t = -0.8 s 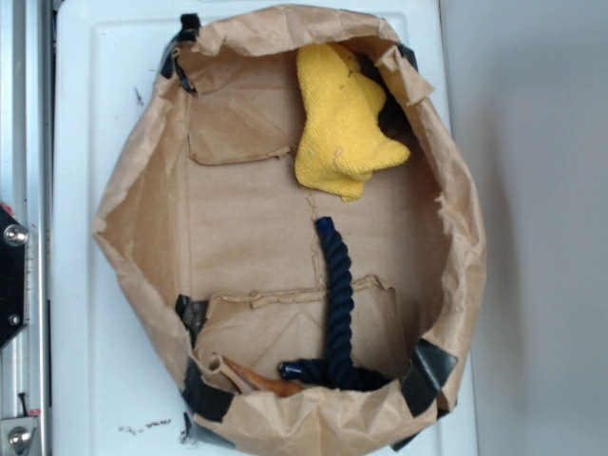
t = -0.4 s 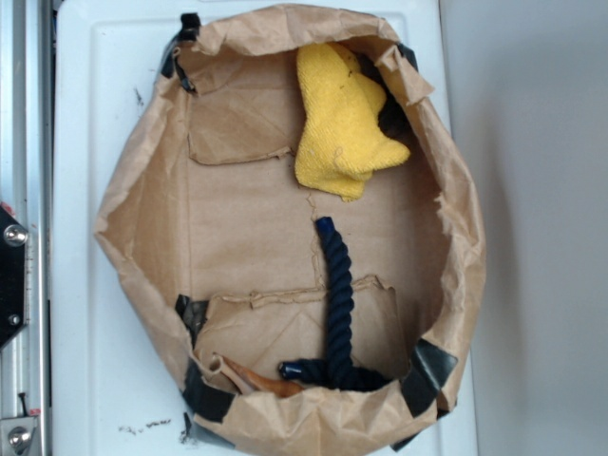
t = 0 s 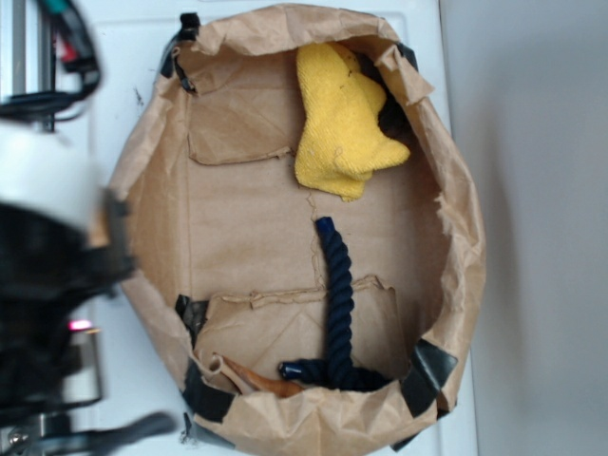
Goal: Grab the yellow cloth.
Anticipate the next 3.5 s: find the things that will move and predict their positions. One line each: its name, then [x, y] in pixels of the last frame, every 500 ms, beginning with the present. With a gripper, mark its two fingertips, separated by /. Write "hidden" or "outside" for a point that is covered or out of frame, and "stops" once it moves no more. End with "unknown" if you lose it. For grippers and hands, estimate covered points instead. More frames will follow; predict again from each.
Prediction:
yellow cloth: [342, 123] [342, 123] [342, 123] [342, 123] [346, 119] [362, 118] [356, 122] [331, 165]
black robot gripper: [81, 366]/[38, 252] [252, 279]/[203, 162] [289, 252]/[244, 143] [321, 225]/[281, 125] [347, 195]/[311, 103] [373, 151]/[351, 102] [365, 142]/[352, 115] [338, 177]/[328, 154]

